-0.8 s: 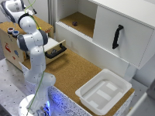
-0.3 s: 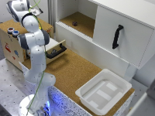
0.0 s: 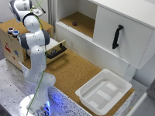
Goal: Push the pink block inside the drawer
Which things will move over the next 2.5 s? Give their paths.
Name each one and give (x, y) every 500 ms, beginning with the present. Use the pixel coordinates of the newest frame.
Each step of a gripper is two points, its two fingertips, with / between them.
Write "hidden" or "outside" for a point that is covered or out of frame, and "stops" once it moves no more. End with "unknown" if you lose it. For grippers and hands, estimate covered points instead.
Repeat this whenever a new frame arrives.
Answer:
gripper: (30, 21)/(25, 24) (28, 24)/(28, 24) (28, 26)/(28, 26) (32, 27)/(32, 27) (35, 27)/(35, 27) (32, 26)/(32, 26)

